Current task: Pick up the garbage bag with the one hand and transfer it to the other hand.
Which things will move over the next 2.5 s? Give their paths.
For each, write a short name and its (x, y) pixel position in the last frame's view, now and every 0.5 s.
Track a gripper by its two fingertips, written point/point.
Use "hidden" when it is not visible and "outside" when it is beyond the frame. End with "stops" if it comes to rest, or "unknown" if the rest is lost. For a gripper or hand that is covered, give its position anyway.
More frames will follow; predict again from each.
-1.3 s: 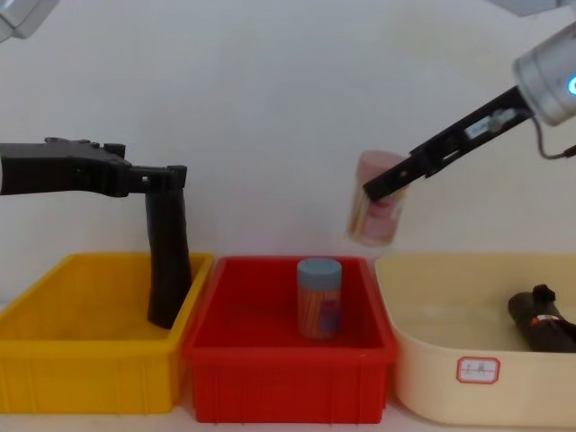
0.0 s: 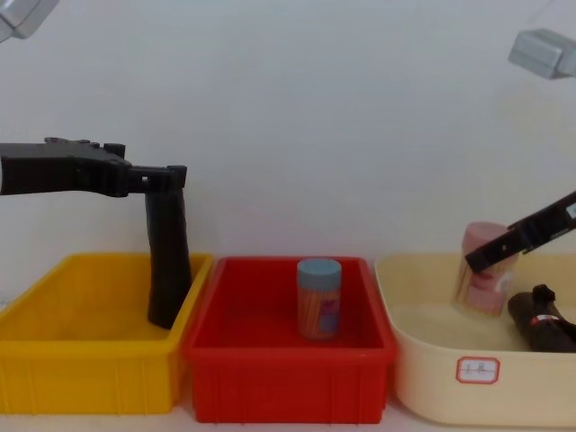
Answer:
pink-lidded toothpick jar: (486, 269) (480, 300) (475, 331) (473, 337) stops
robot's left gripper: (124, 151)/(181, 175) (124, 151)/(181, 175) (125, 149)/(183, 173) (146, 129)/(204, 152) (179, 116)/(235, 134) (213, 122)/(269, 136)
robot's right gripper: (468, 261)/(499, 245) (461, 291)/(507, 265) (462, 291)/(507, 265) (462, 240)/(512, 216) (462, 199)/(520, 172) (444, 187)/(506, 158)

